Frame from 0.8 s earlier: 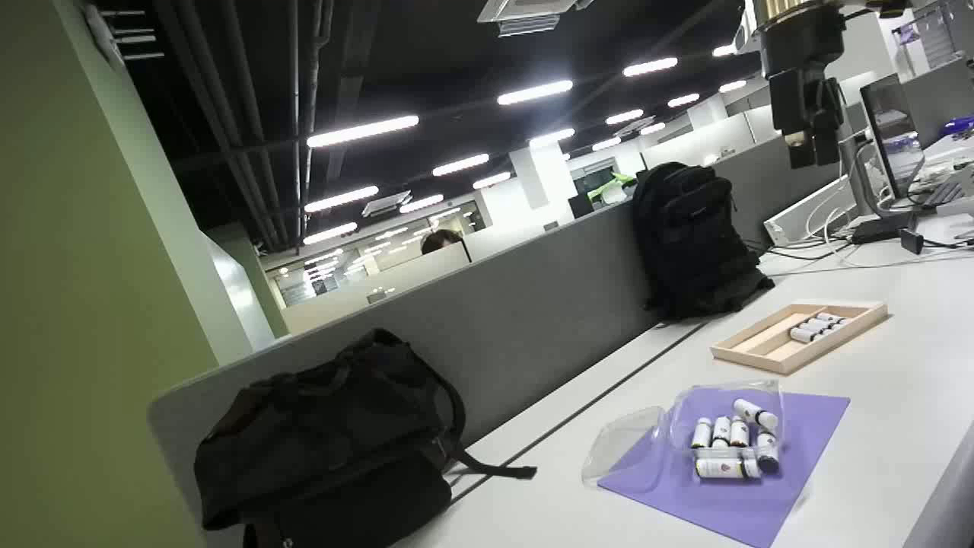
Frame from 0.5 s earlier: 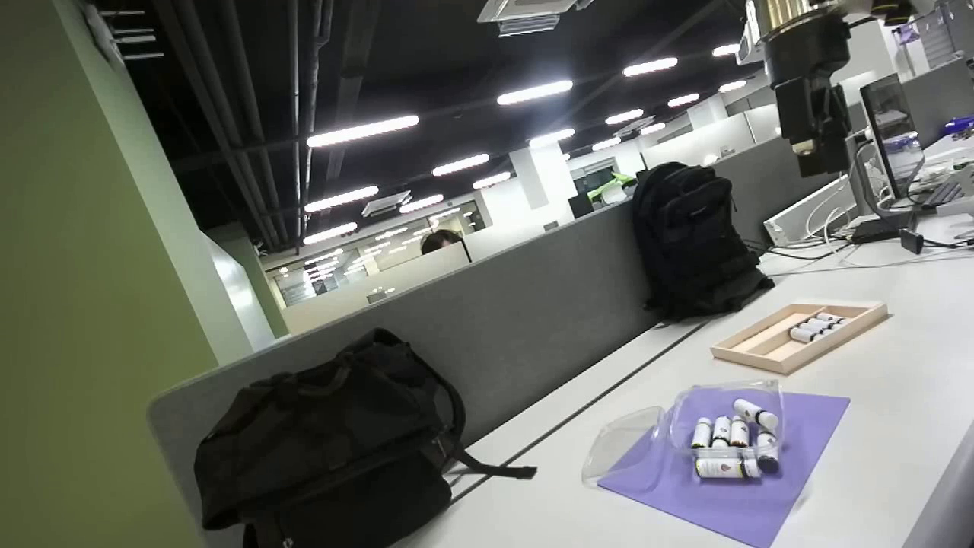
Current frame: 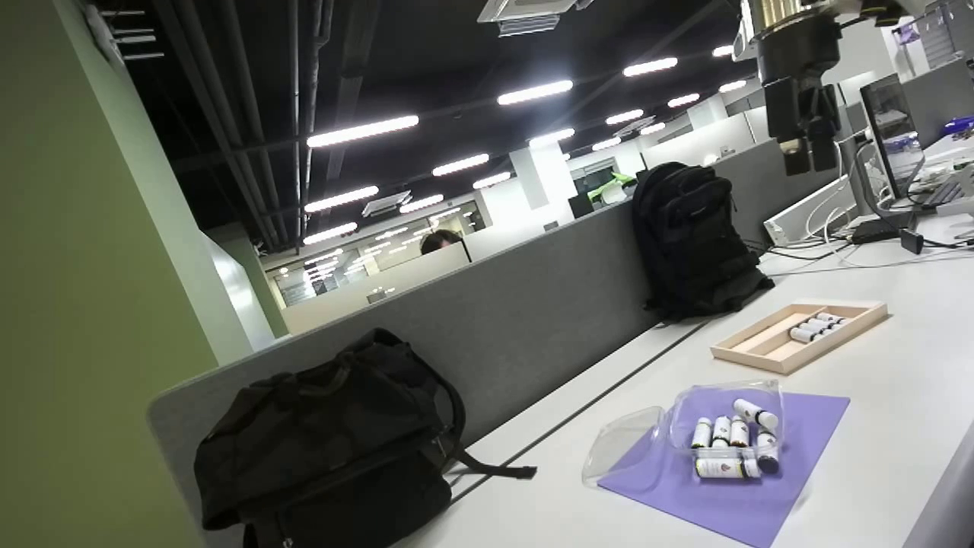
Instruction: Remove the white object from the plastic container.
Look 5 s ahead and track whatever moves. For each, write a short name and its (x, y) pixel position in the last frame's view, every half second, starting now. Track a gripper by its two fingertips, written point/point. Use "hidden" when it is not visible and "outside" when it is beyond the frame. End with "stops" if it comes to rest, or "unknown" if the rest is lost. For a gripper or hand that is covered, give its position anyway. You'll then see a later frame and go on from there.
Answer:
white tube with label: (755, 414) (755, 414) (755, 414) (755, 414) (755, 414) (755, 414) (755, 417) (744, 420) (749, 387) (770, 357) (829, 372)
gripper: (821, 168)/(797, 172) (739, 201)/(695, 209) (740, 276)/(688, 288) (734, 277)/(681, 287) (747, 331)/(697, 343) (766, 390)/(715, 405) (762, 411)/(715, 424) (758, 420)/(734, 427) (736, 390)/(714, 395) (792, 350)/(777, 359) (843, 367)/(835, 378)

